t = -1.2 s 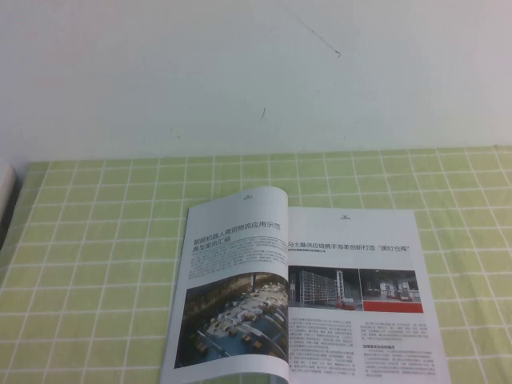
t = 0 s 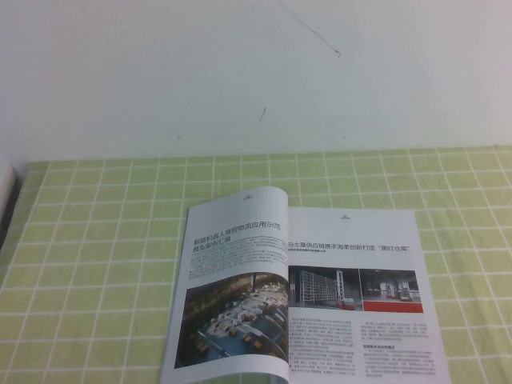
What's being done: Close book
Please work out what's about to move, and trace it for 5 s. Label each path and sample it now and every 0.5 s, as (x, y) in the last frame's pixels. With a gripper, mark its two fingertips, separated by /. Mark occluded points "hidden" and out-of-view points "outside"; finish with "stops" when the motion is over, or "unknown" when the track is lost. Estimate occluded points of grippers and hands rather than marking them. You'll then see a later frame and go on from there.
magazine with white pages: (301, 293) (301, 293) (301, 293) (301, 293) (301, 293) (301, 293) (299, 292) (298, 290) (319, 290) (348, 293) (351, 298)
left gripper: outside outside outside outside outside (78, 311)/(82, 327) (125, 308)/(126, 320) (183, 304)/(182, 312) (244, 297)/(243, 305) (315, 258)/(316, 281) (263, 202)/(266, 261)
right gripper: outside outside outside outside outside outside outside (406, 362)/(412, 373) (405, 362)/(411, 373) (444, 352)/(448, 369) outside

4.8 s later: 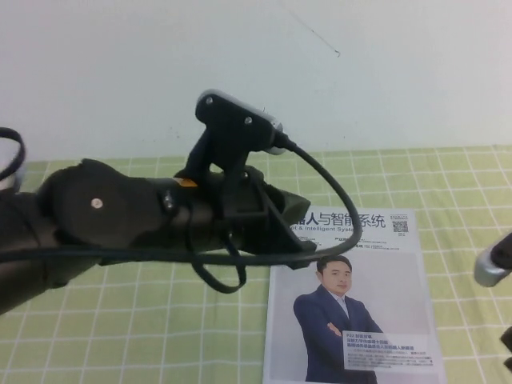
left gripper: (309, 202)/(314, 248) (166, 191)/(182, 257) (60, 199)/(89, 251) (69, 261)/(82, 275) (64, 274)/(74, 281) outside outside outside outside outside outside

